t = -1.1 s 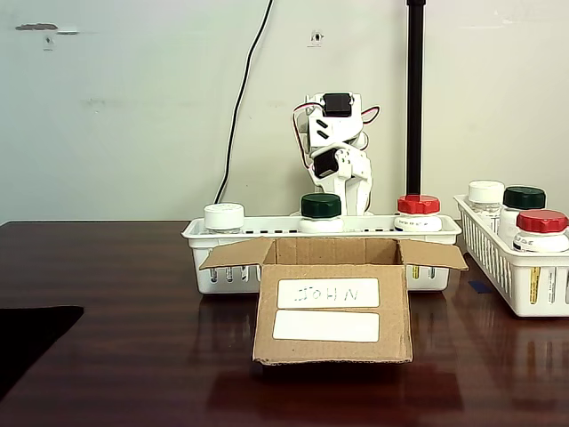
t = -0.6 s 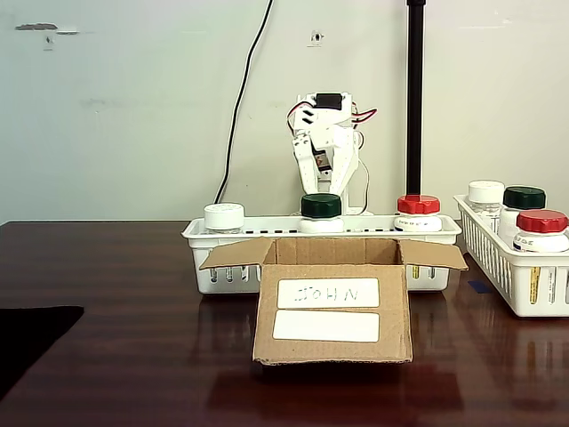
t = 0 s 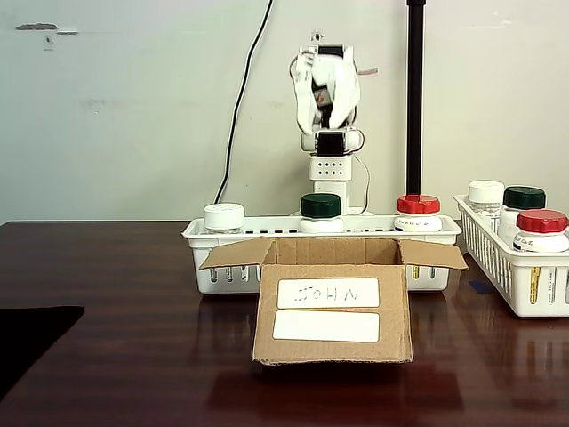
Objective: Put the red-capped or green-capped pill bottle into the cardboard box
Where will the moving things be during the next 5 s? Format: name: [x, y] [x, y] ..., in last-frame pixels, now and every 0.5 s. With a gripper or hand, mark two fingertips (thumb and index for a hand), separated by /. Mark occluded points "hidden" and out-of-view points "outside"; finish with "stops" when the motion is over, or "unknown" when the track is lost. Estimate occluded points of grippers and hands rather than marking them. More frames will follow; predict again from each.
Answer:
red-capped pill bottle: [541, 261] [541, 261] [466, 222] [392, 183] [338, 225] [340, 279] stops
green-capped pill bottle: [321, 240] [321, 240] [321, 240] [321, 240] [321, 240] [321, 240] [321, 240] [322, 239] [325, 224] [329, 171] [320, 162]
white robot gripper: [308, 133]/[333, 128] [283, 141]/[340, 126] [288, 161]/[344, 152] [294, 181]/[348, 177] [290, 196]/[350, 198] [283, 196]/[341, 199] [285, 196]/[348, 199] [293, 223]/[353, 223] [299, 220]/[349, 218] [304, 164]/[355, 164] [293, 154]/[350, 156]
human hand: outside [391, 133]/[414, 153] [374, 140]/[402, 144] [357, 148]/[390, 136] [334, 210]/[371, 194] [330, 258]/[373, 234] outside outside outside outside outside

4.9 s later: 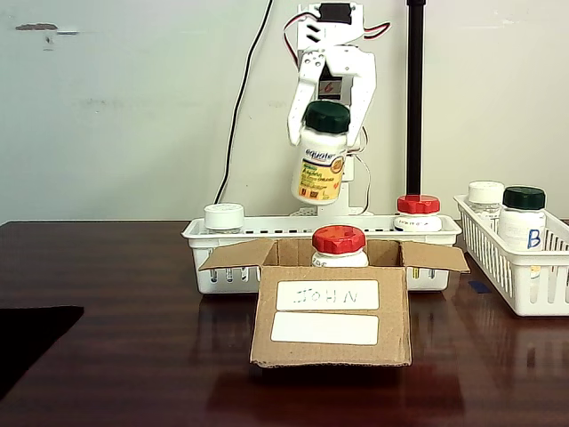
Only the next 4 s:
red-capped pill bottle: [340, 279] [340, 279] [340, 279] [340, 280] [314, 271] [207, 233] hidden hidden hidden
green-capped pill bottle: [321, 153] [318, 198] [314, 213] [297, 258] [272, 256] [191, 223] hidden hidden hidden
labelled cardboard box: [333, 300] [333, 300] [334, 302] [332, 303] [302, 294] [182, 255] hidden hidden hidden
white robot gripper: [294, 145]/[350, 146] [290, 191]/[347, 194] [283, 204]/[341, 206] [266, 199]/[341, 204] [280, 154]/[336, 153] [328, 126]/[340, 126] [343, 151]/[354, 151] [341, 184]/[356, 183] [338, 216]/[358, 215]
human hand: outside outside outside [162, 255]/[180, 315] [214, 249]/[221, 280] [112, 211]/[114, 242] outside outside outside

